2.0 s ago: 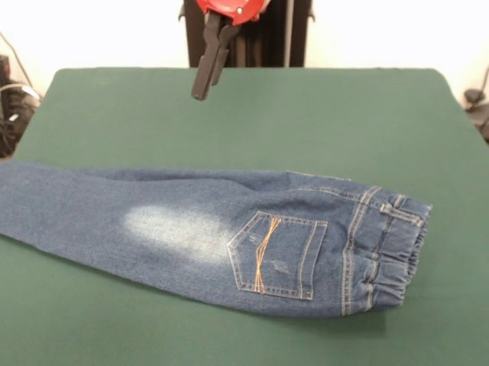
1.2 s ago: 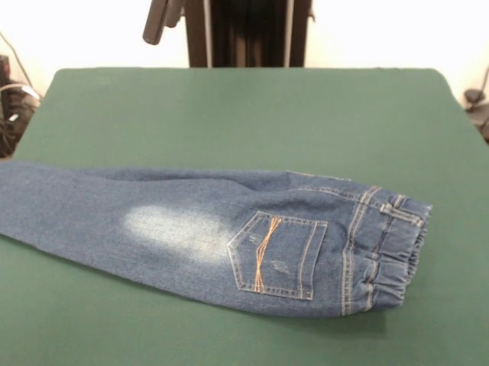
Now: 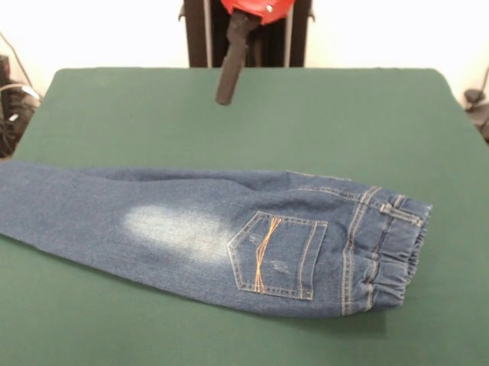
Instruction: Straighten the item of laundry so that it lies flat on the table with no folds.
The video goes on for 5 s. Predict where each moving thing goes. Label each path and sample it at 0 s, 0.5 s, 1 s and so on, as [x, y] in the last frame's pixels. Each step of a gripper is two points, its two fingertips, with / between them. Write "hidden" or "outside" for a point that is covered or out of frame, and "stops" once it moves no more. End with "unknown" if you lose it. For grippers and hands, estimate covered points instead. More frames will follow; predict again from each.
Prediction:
red robot gripper with black fingers: [222, 102]/[225, 82] [271, 160]/[267, 133] [332, 236]/[316, 202] [401, 270]/[381, 230] [427, 267]/[408, 224] [417, 262]/[404, 219] [407, 264]/[396, 222] [405, 271]/[394, 230] [402, 264]/[397, 239] [403, 248]/[401, 235] [405, 211]/[402, 202]

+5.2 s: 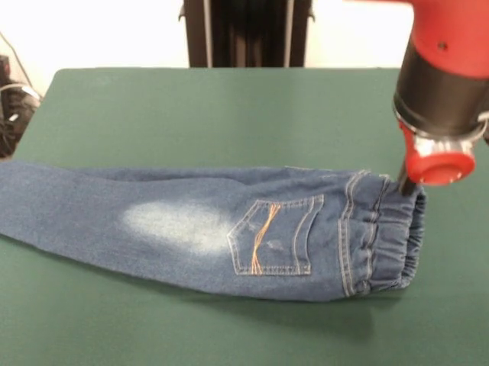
red robot gripper with black fingers: [406, 193]/[403, 185] [419, 177]/[415, 170] [437, 166]/[432, 156] [474, 114]/[469, 105] [467, 85]/[461, 76] [387, 146]/[380, 136] [357, 210]/[346, 192] [352, 269]/[334, 237] [347, 320]/[325, 278] [329, 320]/[314, 273] [344, 288]/[335, 241]

